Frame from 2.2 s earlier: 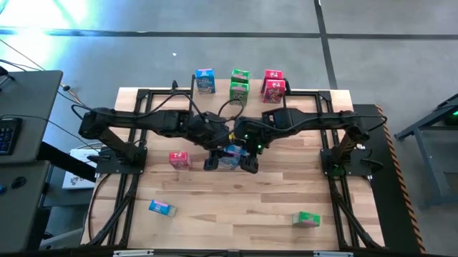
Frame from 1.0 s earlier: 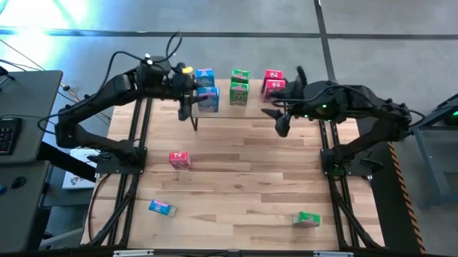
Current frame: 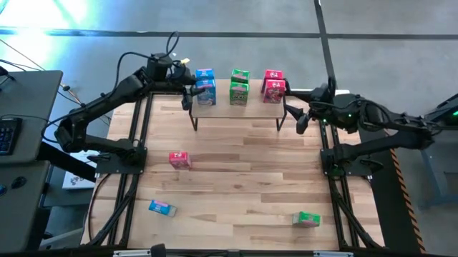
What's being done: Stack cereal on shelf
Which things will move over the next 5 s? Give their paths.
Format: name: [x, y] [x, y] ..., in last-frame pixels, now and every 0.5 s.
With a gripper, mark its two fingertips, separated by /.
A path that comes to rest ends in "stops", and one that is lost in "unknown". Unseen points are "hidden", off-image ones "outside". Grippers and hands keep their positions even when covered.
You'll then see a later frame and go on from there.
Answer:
robot's left gripper: [203, 84]/[205, 90] [201, 85]/[203, 91] [204, 85]/[205, 91] [204, 85]/[205, 91] [204, 85]/[205, 91] [202, 85]/[204, 91] [202, 85]/[203, 91] [200, 82]/[203, 92] [191, 75]/[195, 86] [180, 92]/[183, 104] [179, 124]/[180, 135]
robot's right gripper: [284, 105]/[292, 94] [281, 111]/[289, 102] stops

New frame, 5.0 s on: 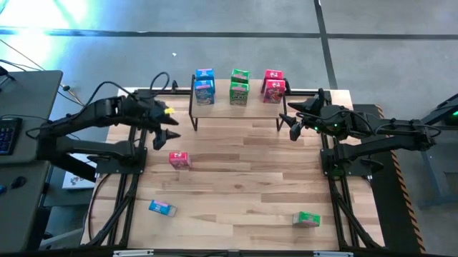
pink cereal box: [180, 161] [180, 161] [180, 161] [180, 161] [180, 161] [180, 161] [180, 161] [191, 159] [203, 156] [216, 154] [218, 151]
robot's left gripper: [179, 124]/[180, 135] [173, 138]/[175, 149] [172, 146]/[174, 161] [177, 146]/[177, 161] [180, 149]/[180, 164] [181, 152]/[181, 164] [181, 155]/[181, 161] [186, 157]/[185, 162] [202, 153]/[202, 158] [211, 148]/[211, 154] [212, 144]/[212, 149]

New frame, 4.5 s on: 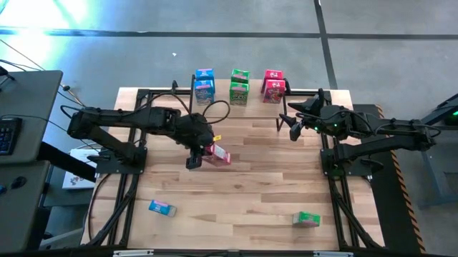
pink cereal box: [216, 154] [218, 151] [219, 148] [219, 148] [219, 148] [219, 148] [223, 147] [226, 145] stops
robot's left gripper: [211, 148]/[211, 154] [212, 144]/[212, 149] [211, 143]/[213, 148] [211, 143]/[213, 148] [212, 143]/[213, 148] [212, 142]/[213, 148] [216, 141]/[217, 147] [221, 140]/[222, 146] [223, 138]/[224, 144] stops
robot's right gripper: [280, 114]/[287, 104] [279, 113]/[287, 105] [281, 110]/[289, 103] [274, 110]/[279, 99] [263, 114]/[266, 100] [244, 127]/[246, 113] [233, 143]/[232, 130] [229, 146]/[229, 133] [230, 149]/[229, 137] stops

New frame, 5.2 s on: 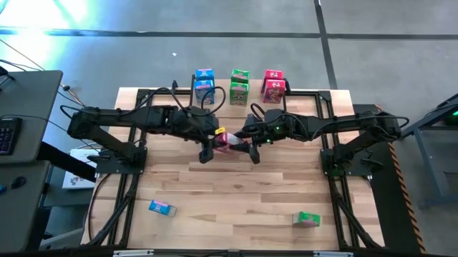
pink cereal box: [229, 143] [229, 143] [230, 142] [239, 131] [263, 105] [290, 94] [296, 100] [292, 103] [280, 102] [271, 100] [271, 98]
robot's left gripper: [225, 136]/[226, 144] [225, 133]/[227, 146] [219, 124]/[220, 137] [196, 107]/[199, 120] [181, 97]/[186, 109] stops
robot's right gripper: [230, 146]/[230, 138] [230, 146]/[230, 138] [231, 144]/[232, 137] [233, 134]/[234, 128] [258, 107]/[260, 99] [294, 96]/[298, 87] [297, 104]/[302, 96] [296, 108]/[299, 99] [283, 106]/[288, 97] [269, 104]/[273, 96] [269, 100]/[272, 92]

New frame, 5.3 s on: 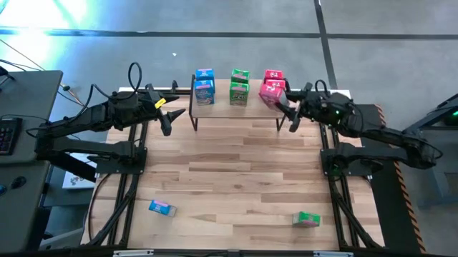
robot's right gripper: [275, 102]/[279, 94] [274, 108]/[277, 101] [268, 107]/[272, 100] [266, 107]/[270, 100] [266, 107]/[271, 100] [268, 107]/[273, 100] [271, 109]/[276, 102] [272, 108]/[278, 100] [277, 108]/[284, 100] [283, 110]/[290, 103] [277, 123]/[282, 114]

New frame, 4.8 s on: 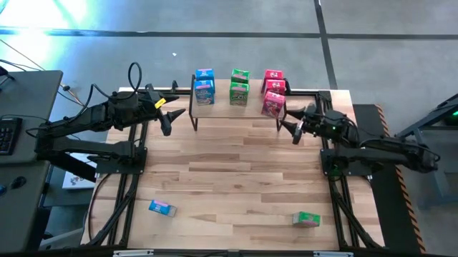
robot's right gripper: [280, 119]/[284, 111] [270, 124]/[275, 115] [270, 121]/[276, 113] [268, 120]/[275, 113] [263, 120]/[269, 113] [263, 118]/[270, 112] [260, 126]/[266, 117] [273, 138]/[279, 128] [293, 164]/[296, 153] [306, 192]/[309, 179] [311, 214]/[313, 196]

